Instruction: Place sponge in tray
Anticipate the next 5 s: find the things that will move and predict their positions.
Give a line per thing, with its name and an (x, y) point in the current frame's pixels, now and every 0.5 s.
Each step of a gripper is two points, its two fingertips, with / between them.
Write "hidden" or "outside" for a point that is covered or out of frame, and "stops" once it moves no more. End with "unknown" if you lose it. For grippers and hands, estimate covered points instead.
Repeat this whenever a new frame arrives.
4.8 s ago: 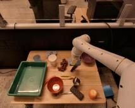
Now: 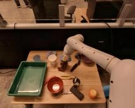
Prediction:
blue sponge: (66, 58) (61, 58) (58, 58) (55, 58) (53, 59) (50, 59) (47, 59) (45, 59) (47, 58) (47, 58) (41, 60)
robot's right gripper: (63, 56)/(63, 55) (56, 56)/(56, 55) (49, 57)/(48, 56) (43, 59)/(42, 58) (39, 62)/(38, 61) (41, 60)/(40, 59) (42, 60)/(41, 59) (42, 59)/(41, 58) (44, 58)/(43, 57) (45, 58)/(44, 57) (41, 58)/(40, 58)

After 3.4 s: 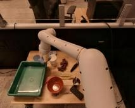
blue sponge: (45, 59) (47, 58) (48, 58) (42, 59) (34, 63) (29, 67) (26, 69) (25, 71) (25, 71) stops
robot's right gripper: (42, 59)/(41, 58) (43, 58)/(42, 57) (45, 57)/(44, 57) (43, 58)/(42, 57) (33, 63)/(31, 63) (25, 68)/(24, 68) (23, 70)/(22, 70) (22, 72)/(21, 71) (22, 72)/(21, 72) (23, 72)/(21, 72) (29, 73)/(16, 72)

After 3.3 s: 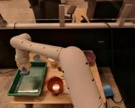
blue sponge: (25, 71) (25, 71) (25, 71) (25, 72) (24, 72) (29, 79) (30, 81) stops
robot's right gripper: (22, 71)/(21, 71) (22, 72)/(21, 72) (23, 72)/(21, 72) (26, 73)/(18, 72) (31, 73)/(13, 71) stops

